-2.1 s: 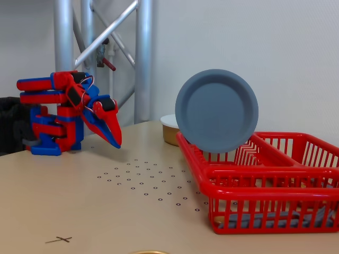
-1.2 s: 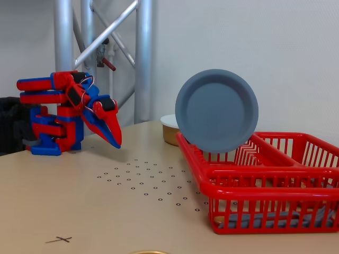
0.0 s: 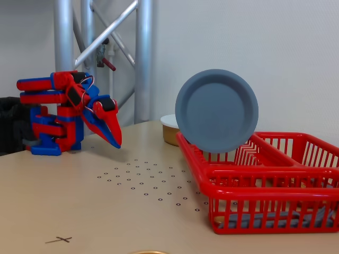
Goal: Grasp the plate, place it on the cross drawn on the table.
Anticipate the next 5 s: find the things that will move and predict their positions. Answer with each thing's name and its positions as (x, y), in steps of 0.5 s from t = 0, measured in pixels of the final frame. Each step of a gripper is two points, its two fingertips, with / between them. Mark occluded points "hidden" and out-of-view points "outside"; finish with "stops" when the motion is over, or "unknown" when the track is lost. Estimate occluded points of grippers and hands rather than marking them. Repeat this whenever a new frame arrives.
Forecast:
grey-blue plate: (217, 111) (217, 111) (217, 111) (217, 111) (217, 111) (217, 111) (217, 111) (216, 111) (216, 111) (203, 105) (180, 96)
gripper: (121, 148)/(121, 148) (134, 135)/(144, 129) (155, 115)/(165, 111) (172, 108)/(178, 106) (188, 103)/(190, 102) (199, 115)/(199, 114) (201, 117)/(200, 117) (198, 118)/(198, 118) (197, 118)/(197, 118) (195, 105)/(194, 104) (179, 85)/(179, 85)

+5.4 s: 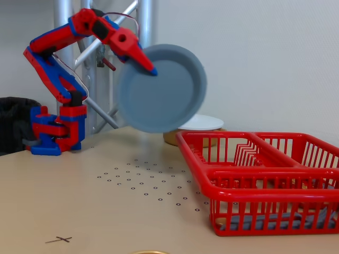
grey-blue plate: (161, 88) (118, 101) (70, 161) (68, 183) (67, 205) (60, 229) stops
gripper: (155, 78)/(155, 78) (123, 88)/(123, 89) (85, 137)/(85, 137) (83, 173)/(83, 173) (83, 185)/(85, 186) (82, 200)/(93, 202) (107, 176)/(116, 177) (134, 149)/(136, 149) (146, 122)/(146, 122) (148, 108)/(148, 108) (136, 125)/(136, 125)

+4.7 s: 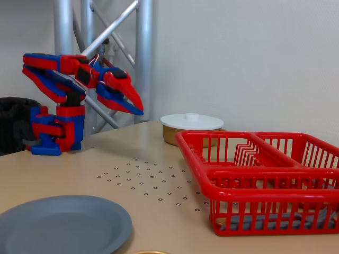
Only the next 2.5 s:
gripper: (144, 113)/(144, 113) (134, 127)/(134, 127) (133, 122)/(133, 122) (123, 141)/(123, 141) (113, 151)/(113, 151) (113, 151)/(113, 151)

